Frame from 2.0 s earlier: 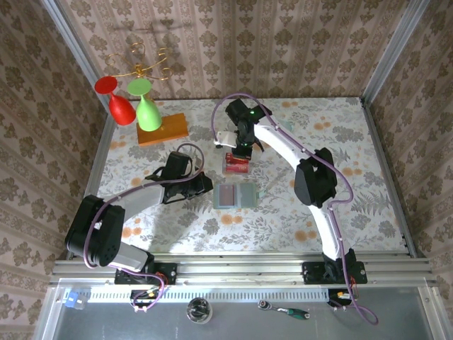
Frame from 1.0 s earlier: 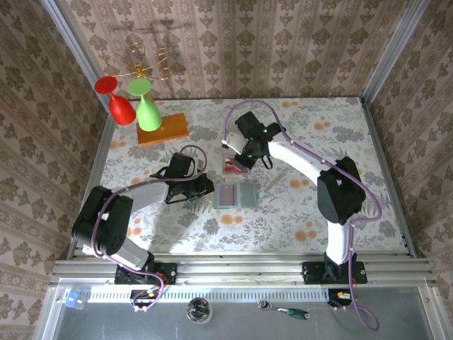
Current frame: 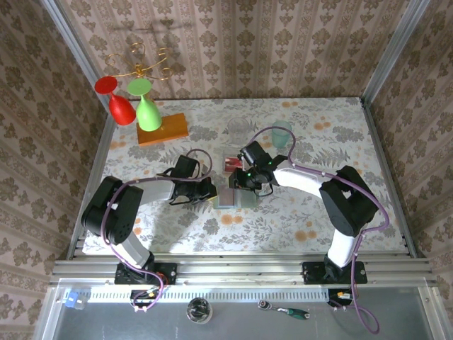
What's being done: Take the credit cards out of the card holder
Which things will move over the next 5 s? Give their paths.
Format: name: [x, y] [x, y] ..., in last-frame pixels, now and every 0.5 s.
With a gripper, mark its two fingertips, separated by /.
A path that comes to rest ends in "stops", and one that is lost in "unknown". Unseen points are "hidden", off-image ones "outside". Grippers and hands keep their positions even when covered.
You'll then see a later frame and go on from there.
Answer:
robot's right gripper: [231, 185]/[236, 186] [229, 189]/[235, 189] [227, 190]/[233, 191] [226, 190]/[232, 191] [225, 192]/[231, 193] [228, 191]/[234, 192] [230, 192]/[236, 193] [227, 189]/[233, 190] [226, 192]/[231, 194] [230, 192]/[235, 193] [232, 193]/[237, 194]

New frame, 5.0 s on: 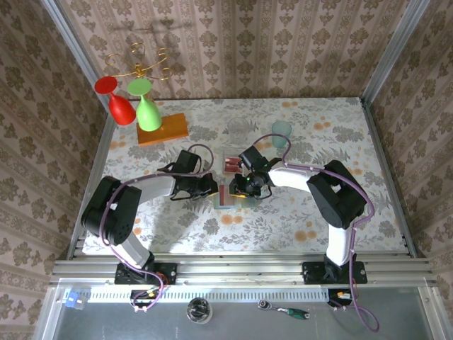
robot's left gripper: [218, 191]/[218, 191] [221, 188]/[224, 187] [224, 191]/[226, 190] [226, 190]/[229, 189] [227, 189]/[230, 188] [232, 185]/[235, 184] [242, 183]/[245, 182] [245, 181]/[248, 180] [225, 186]/[228, 185] [216, 192]/[218, 191] [220, 194]/[220, 194]
robot's right gripper: [232, 193]/[237, 194] [233, 193]/[238, 194] [234, 193]/[239, 194] [234, 193]/[239, 194] [235, 193]/[240, 195] [242, 186]/[247, 188] [252, 181]/[257, 183] [253, 182]/[259, 184] [238, 187]/[244, 188] [225, 185]/[230, 187] [226, 187]/[231, 188]

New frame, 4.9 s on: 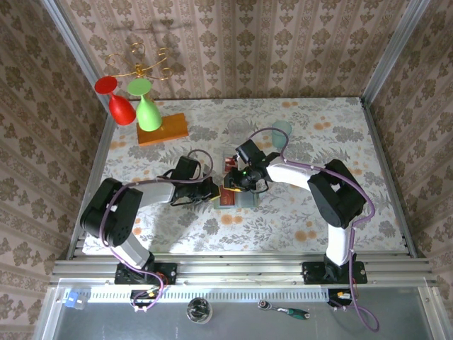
robot's right gripper: [226, 187]/[231, 188] [228, 188]/[233, 189] [229, 190]/[234, 191] [229, 191]/[234, 192] [230, 191]/[234, 192] [229, 192]/[234, 193] [231, 191]/[236, 192] [233, 191]/[239, 192] [235, 190]/[241, 191] [232, 190]/[237, 191] [230, 192]/[236, 193]

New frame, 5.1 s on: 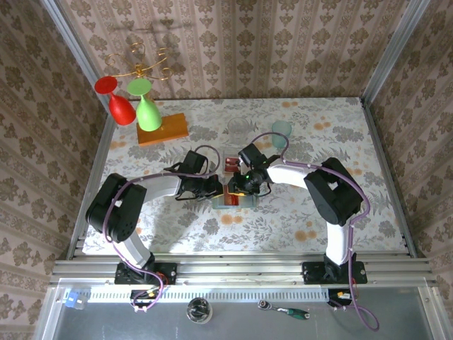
robot's right gripper: [230, 192]/[235, 193] [227, 191]/[232, 193] [226, 191]/[232, 192] [226, 191]/[232, 192] [226, 191]/[232, 192] [230, 188]/[236, 189] [232, 189]/[237, 190] [232, 192]/[236, 193] [232, 193]/[235, 193] [234, 192]/[236, 192] [241, 191]/[242, 192]

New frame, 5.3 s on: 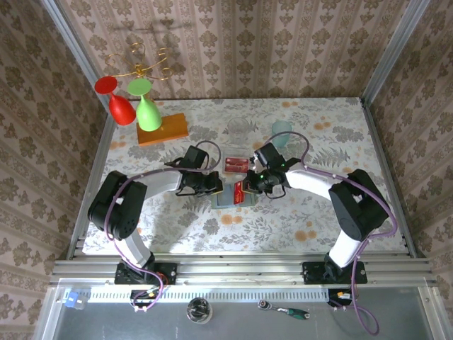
red credit card: [239, 192] [243, 179] [246, 168] [238, 159] [237, 160] [237, 164] stops
robot's left gripper: [222, 190]/[222, 190] [217, 184]/[218, 184] [210, 178]/[210, 178] [206, 171]/[206, 171] [204, 170]/[205, 170] [205, 172]/[205, 171] [211, 183]/[211, 183] [214, 194]/[215, 194] stops
robot's right gripper: [243, 189]/[244, 189] [245, 172]/[245, 172] [245, 166]/[245, 165] [236, 153]/[236, 153] [237, 156]/[237, 156] [239, 160]/[240, 157] [235, 175]/[238, 170] [229, 186]/[234, 183] [222, 183]/[227, 181] [221, 186]/[226, 185] [217, 190]/[224, 190]

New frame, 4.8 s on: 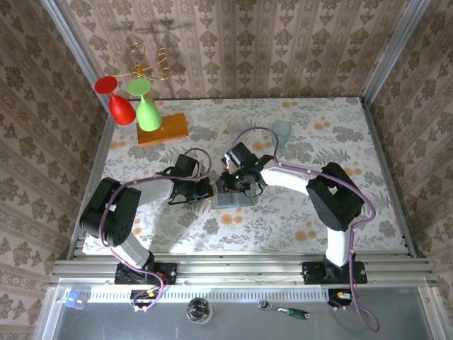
robot's left gripper: [212, 195]/[213, 194] [213, 195]/[213, 194] [213, 194]/[213, 194] [213, 194]/[213, 194] [213, 194]/[213, 194] [214, 190]/[215, 190] [217, 190]/[220, 188] [220, 191]/[223, 190] [222, 189]/[225, 188] [226, 186]/[228, 185] [235, 184]/[239, 183]
robot's right gripper: [219, 189]/[225, 189] [215, 190]/[224, 191] [217, 191]/[226, 192] [220, 191]/[229, 192] [225, 190]/[234, 191] [226, 190]/[235, 191] [228, 190]/[236, 191] [228, 189]/[236, 191] [228, 190]/[237, 192] [232, 186]/[240, 188] [242, 179]/[250, 181]

